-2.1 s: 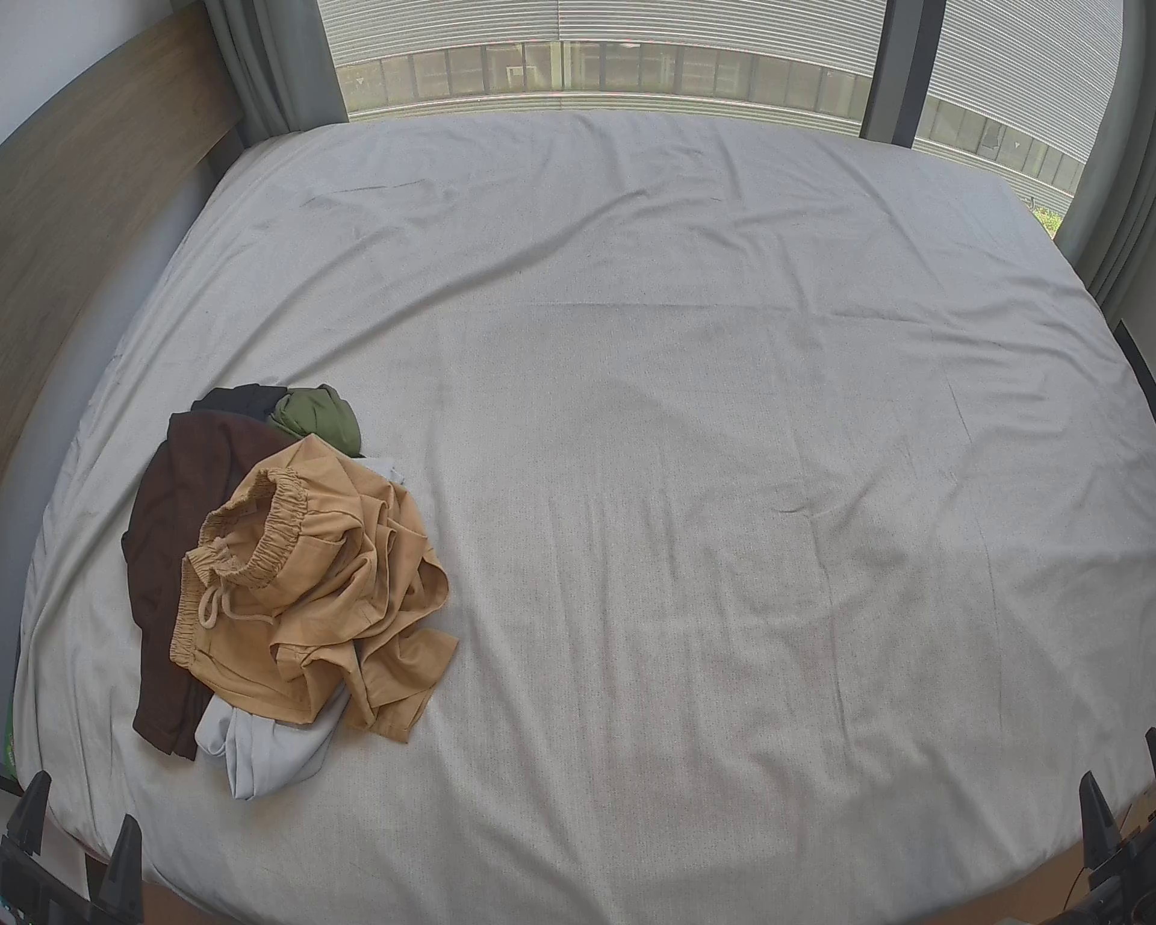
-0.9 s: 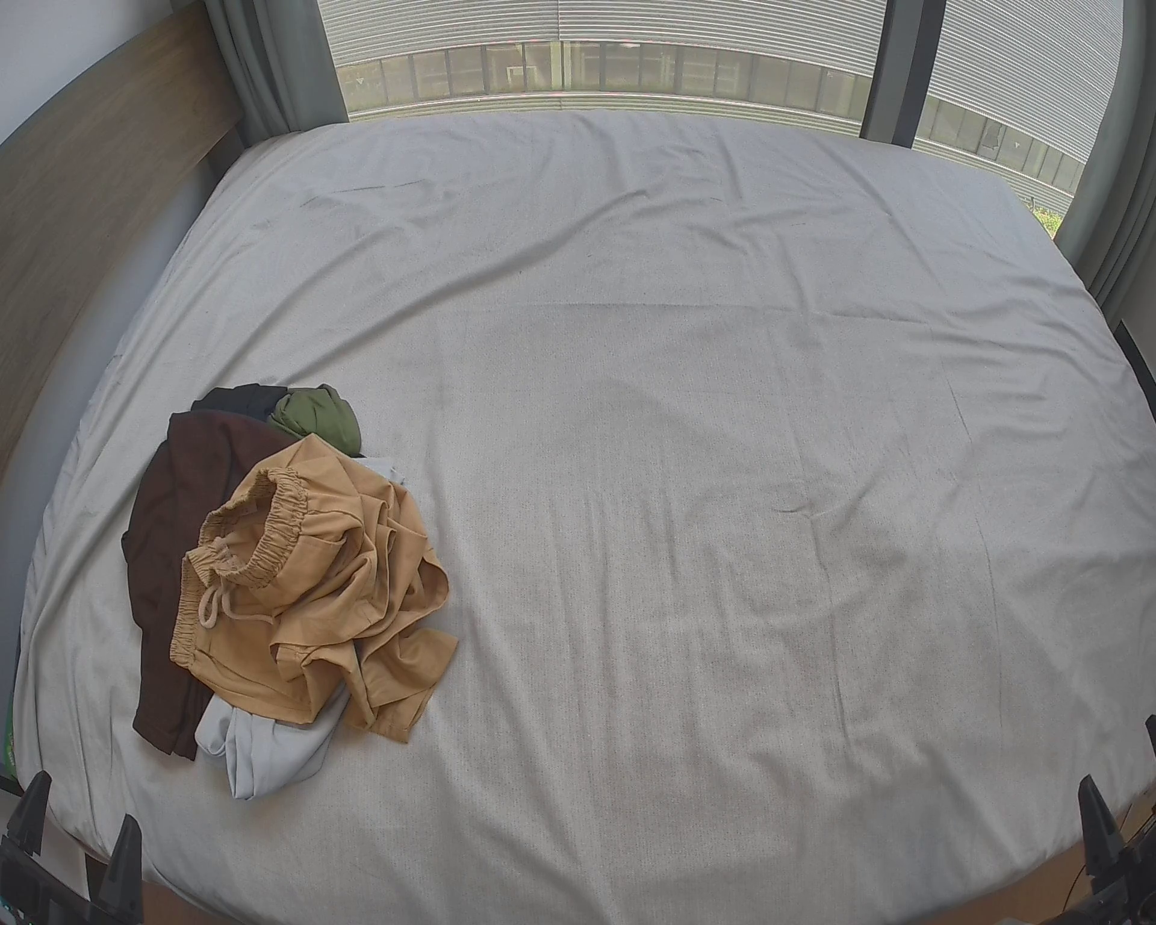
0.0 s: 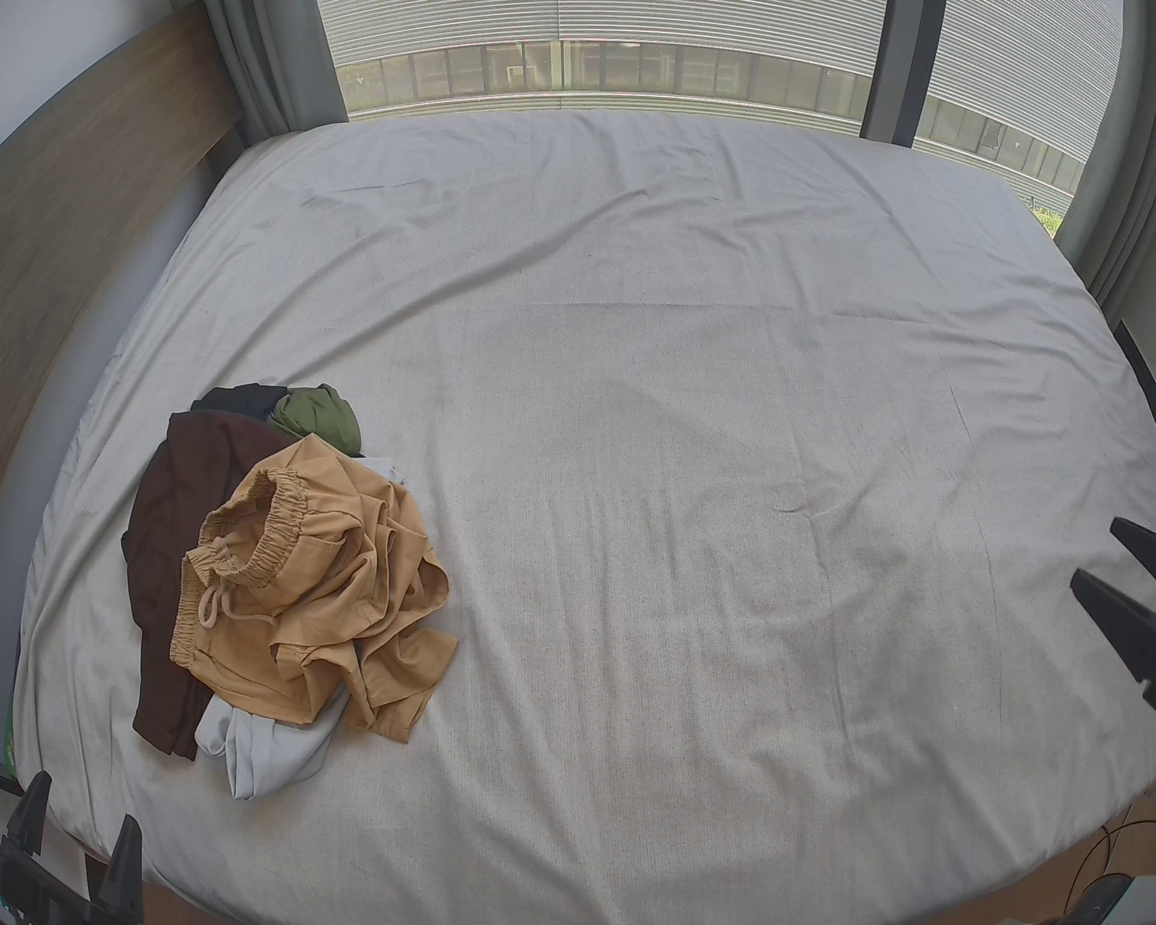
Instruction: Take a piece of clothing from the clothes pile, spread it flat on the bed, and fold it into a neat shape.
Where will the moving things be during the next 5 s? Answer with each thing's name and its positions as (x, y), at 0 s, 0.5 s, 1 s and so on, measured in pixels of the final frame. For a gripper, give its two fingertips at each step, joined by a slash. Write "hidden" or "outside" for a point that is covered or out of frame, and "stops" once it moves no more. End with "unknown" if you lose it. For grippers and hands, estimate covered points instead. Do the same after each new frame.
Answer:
robot's left gripper: (48, 773)/(129, 817) (48, 773)/(129, 817) (48, 773)/(129, 817) (48, 773)/(129, 817) (50, 772)/(132, 820) outside/(17, 721) (67, 410)/(98, 410) (154, 417)/(206, 400) (203, 473)/(255, 452) (229, 498)/(284, 478) (257, 522)/(313, 505)
robot's right gripper: (1083, 563)/(1120, 515) (968, 463)/(1012, 458) (811, 475)/(870, 475) (686, 484)/(762, 485) (668, 513)/(745, 510) (686, 499)/(759, 496) (753, 468)/(813, 468) (768, 473)/(825, 473) (777, 470)/(834, 472) (781, 470)/(838, 472) (787, 465)/(843, 469)

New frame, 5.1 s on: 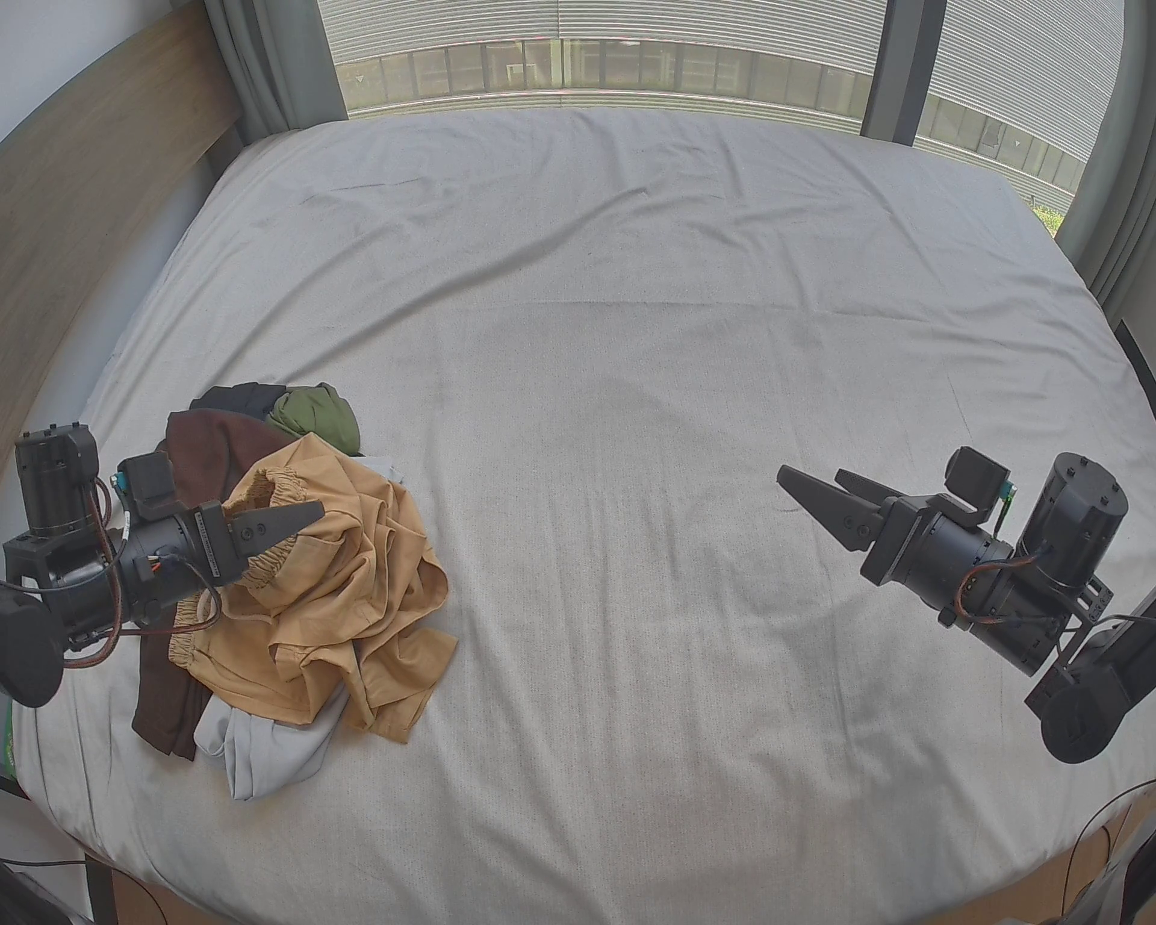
tan drawstring pants: (314, 593) (314, 593) (316, 591) (317, 590) (326, 585) (361, 568) (415, 535) (483, 495) (542, 449) (558, 396) (565, 411)
robot's left gripper: (260, 523)/(317, 507) (288, 522)/(345, 514) (315, 529)/(327, 527) (323, 524)/(327, 524) (335, 492)/(337, 492) (401, 424)/(403, 423) (427, 354)/(429, 352) (463, 313)/(465, 311) (474, 118)/(474, 112) (460, 7)/outside (547, 128)/(546, 120)

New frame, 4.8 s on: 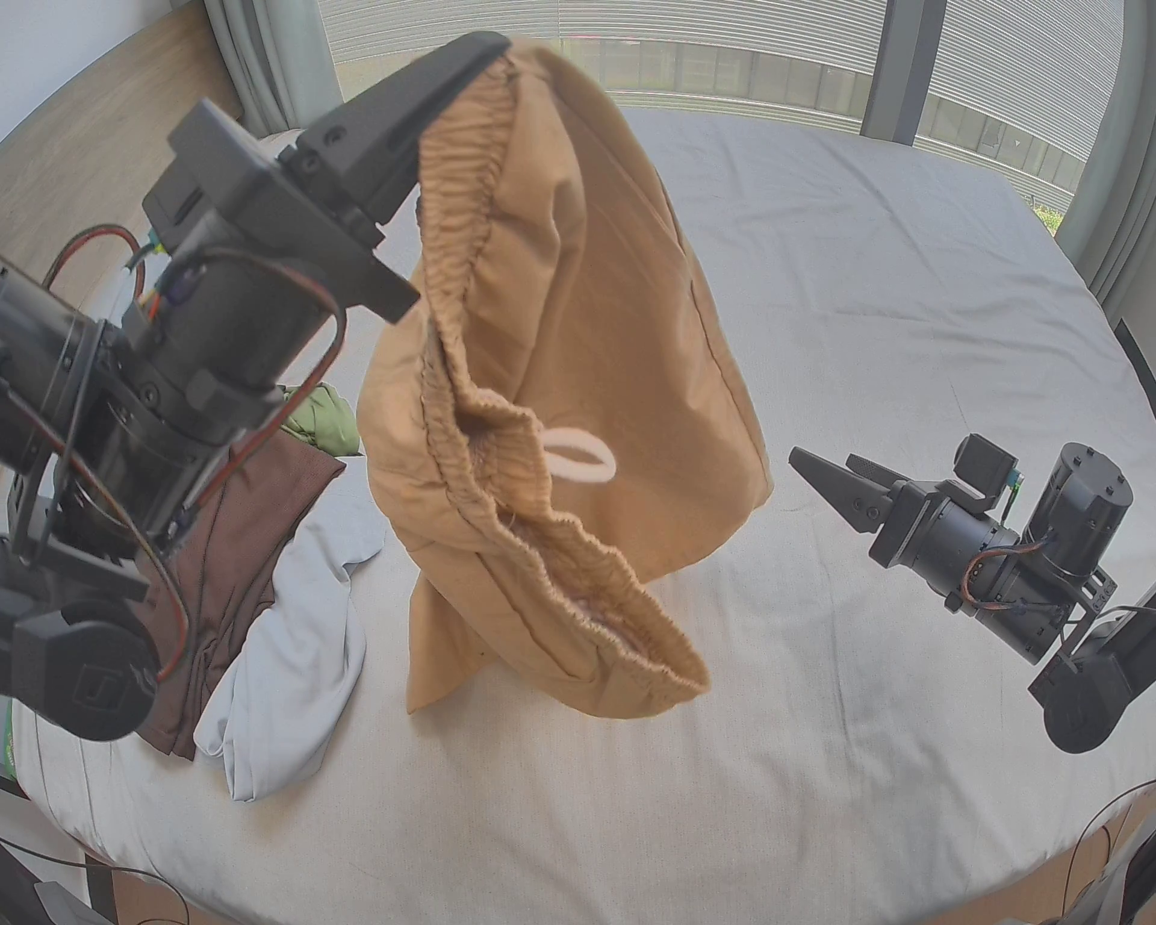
tan drawstring pants: (555, 381) (580, 455) (570, 459) (565, 459) (562, 459) (557, 462) (549, 472) (547, 470) (549, 468) (567, 466) (582, 500)
robot's left gripper: (502, 47)/(499, 37) (572, 188)/(573, 182) (550, 204)/(551, 198) (533, 214)/(535, 210) (513, 211)/(514, 207) (499, 239)/(501, 236) (469, 254)/(471, 251) (463, 254)/(465, 251) (457, 266)/(458, 264) (455, 298)/(456, 295) (428, 389)/(430, 387)
robot's right gripper: (799, 447)/(854, 454) (807, 450)/(862, 458) (798, 492)/(854, 497) (779, 546)/(834, 548) (760, 575)/(811, 583) (714, 594)/(764, 603) (692, 575)/(739, 590) (694, 554)/(735, 578) (743, 539)/(744, 540) (811, 449)/(812, 450) (841, 456)/(843, 456)

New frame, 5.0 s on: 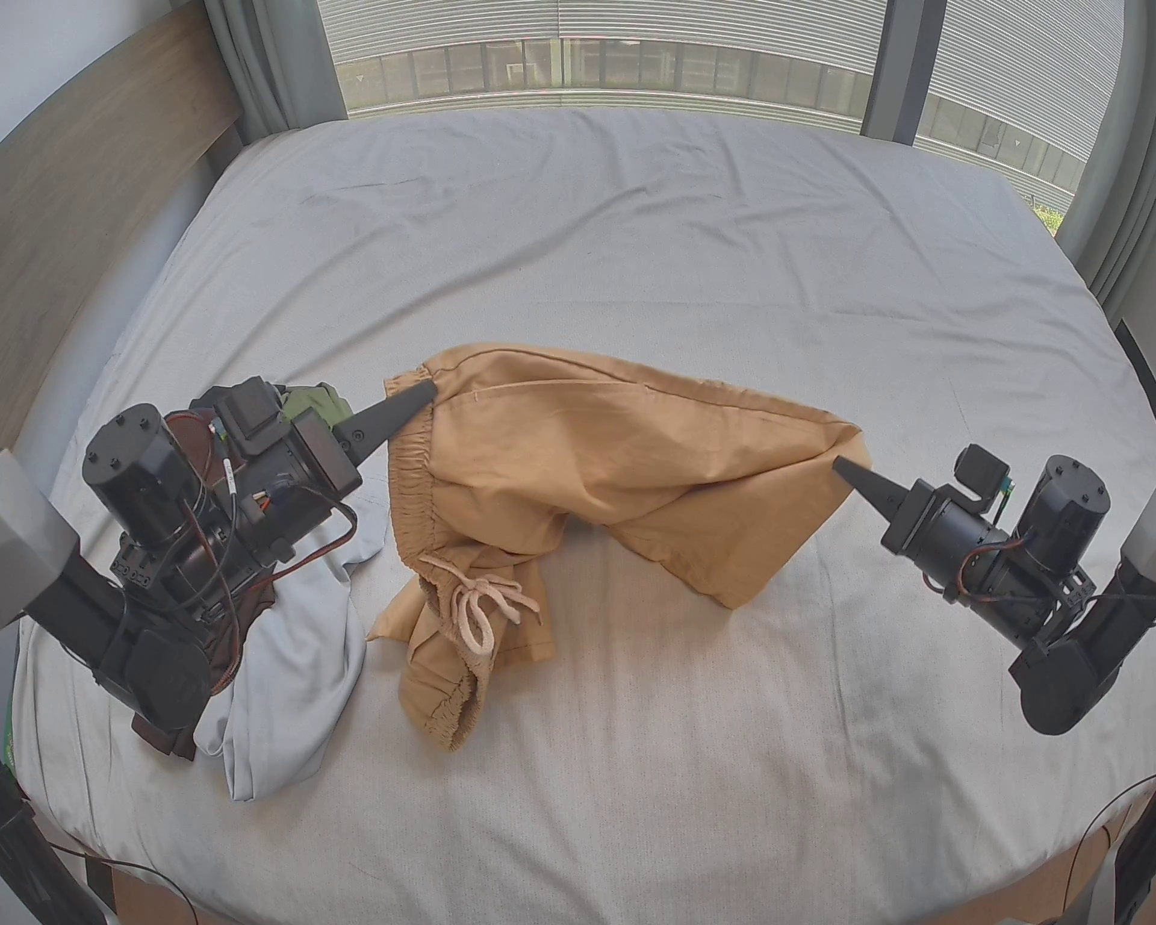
tan drawstring pants: (582, 500) (579, 521) (577, 537) (582, 528) (583, 526) (582, 528) (582, 527) (581, 524) (581, 523) (580, 522) (565, 514)
robot's left gripper: (428, 389)/(430, 387) (418, 432)/(420, 431) (414, 435)/(416, 434) (415, 435)/(417, 434) (418, 436)/(420, 435) (418, 435)/(420, 434) (417, 435)/(419, 434) (418, 437)/(421, 436) (421, 438)/(423, 437) (420, 438)/(422, 436) (409, 417)/(411, 416)
robot's right gripper: (841, 456)/(843, 456) (791, 575)/(793, 575) (781, 592)/(795, 590) (821, 487)/(854, 514) (847, 445)/(871, 483) (833, 471)/(858, 507) (825, 463)/(851, 499) (824, 435)/(847, 473) (823, 424)/(842, 466) (825, 443)/(827, 448) (811, 440)/(812, 442)

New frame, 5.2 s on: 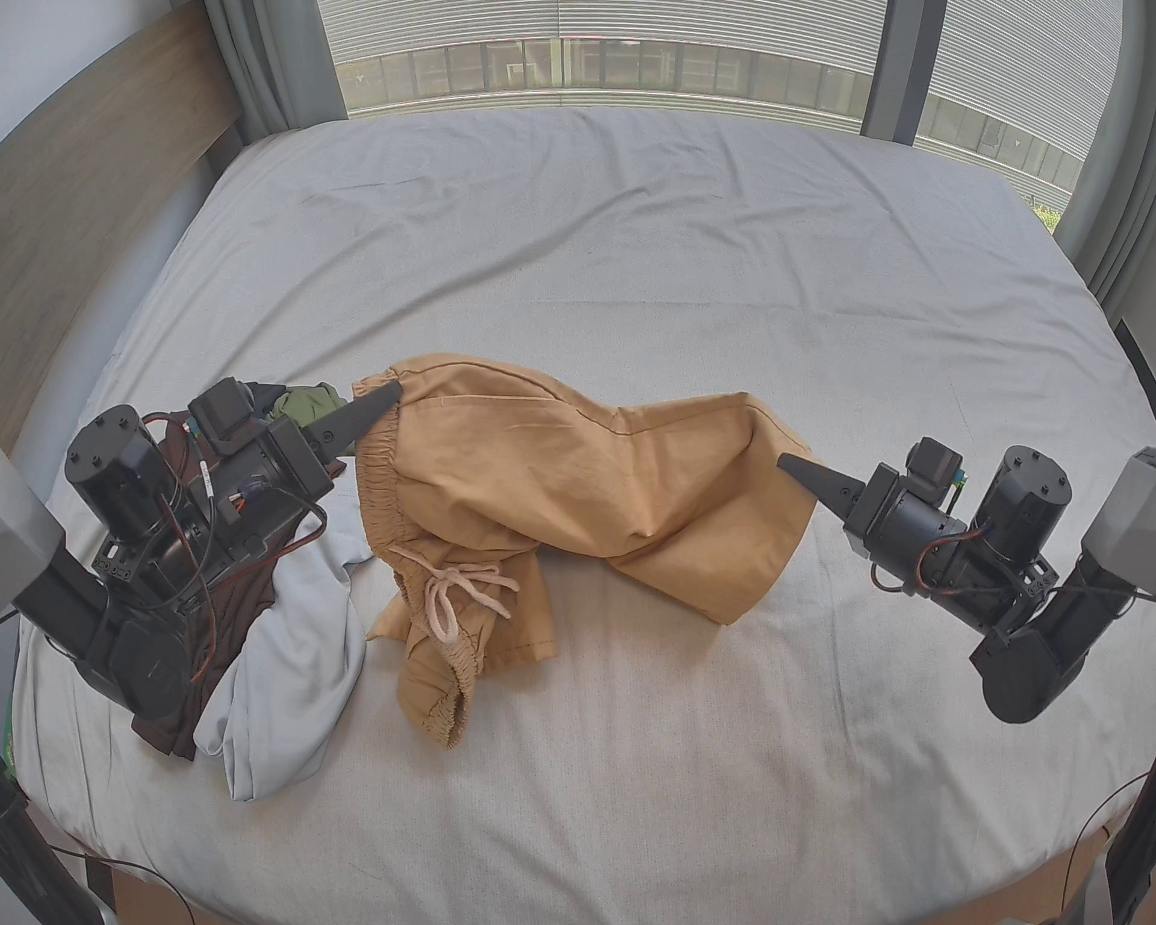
tan drawstring pants: (558, 509) (542, 538) (553, 555) (559, 553) (561, 551) (559, 533) (556, 509) (559, 485) (562, 482) (569, 476) (575, 474)
robot's left gripper: (394, 390)/(395, 388) (374, 411)/(376, 410) (401, 433)/(404, 433) (407, 442)/(409, 442) (408, 445)/(410, 444) (408, 443)/(410, 443) (395, 376)/(397, 375) (379, 353)/(381, 352) (376, 354)/(378, 354) (367, 340)/(369, 340) (353, 344)/(355, 343)
robot's right gripper: (785, 454)/(786, 456) (741, 583)/(742, 584) (716, 639)/(724, 637) (718, 580)/(754, 581) (732, 517)/(766, 534) (747, 525)/(750, 527) (779, 451)/(780, 452) (818, 403)/(819, 404) (839, 390)/(840, 391) (870, 379)/(871, 379) (893, 371)/(895, 372)

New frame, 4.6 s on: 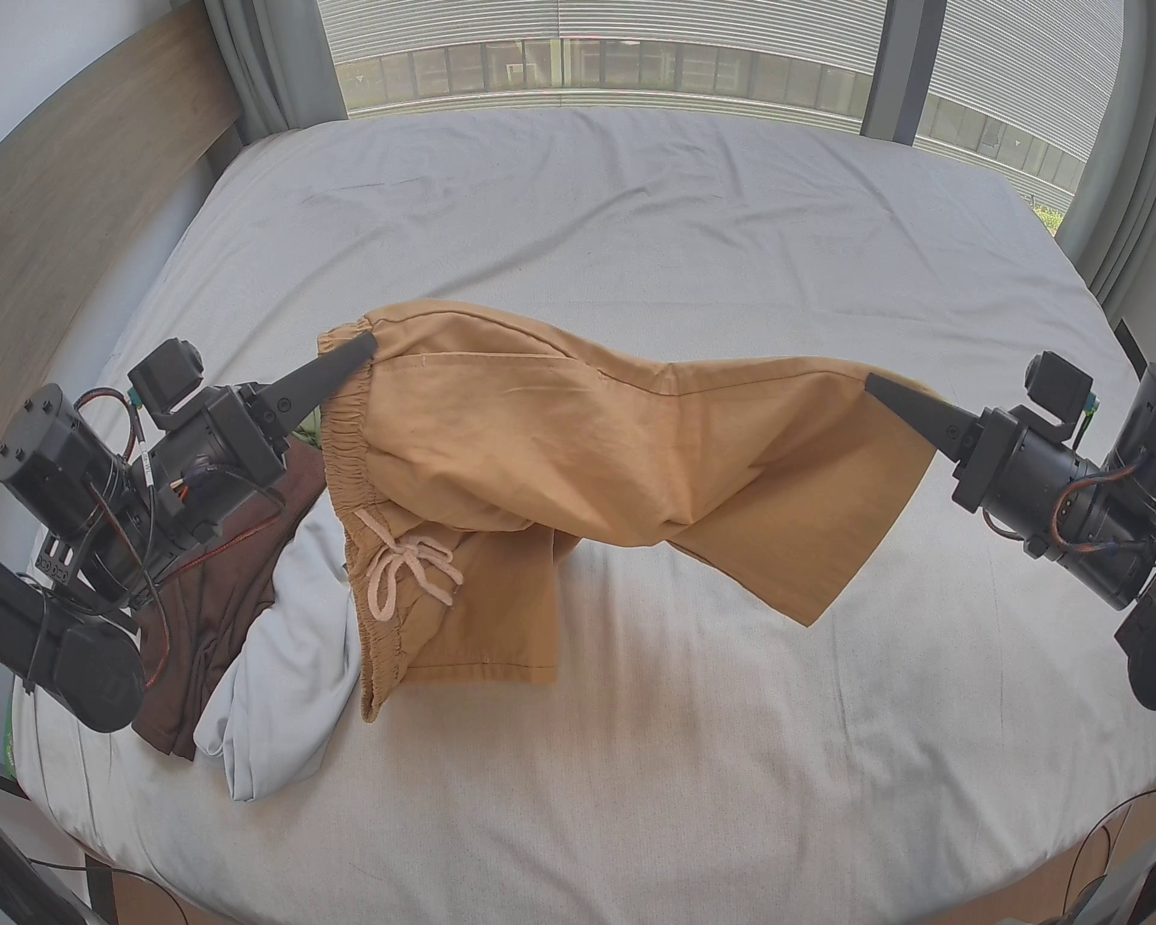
tan drawstring pants: (571, 475) (576, 473) (580, 468) (583, 459) (576, 460) (565, 462) (553, 460) (548, 444) (547, 435) (546, 429) (546, 426)
robot's left gripper: (366, 340)/(367, 339) (353, 344)/(354, 343) (345, 341)/(347, 340) (321, 337)/(323, 336) (312, 344)/(313, 343) (305, 338)/(307, 337) (319, 336)/(320, 335) (324, 310)/(326, 309) (343, 301)/(345, 299) (353, 280)/(355, 278) (364, 282)/(366, 281)
robot's right gripper: (875, 372)/(877, 373) (899, 370)/(901, 371) (921, 364)/(923, 365) (939, 357)/(941, 358) (931, 370)/(933, 371) (911, 372)/(913, 373) (866, 334)/(868, 335) (841, 311)/(843, 312) (824, 303)/(826, 304) (805, 290)/(808, 291) (795, 285)/(797, 285)

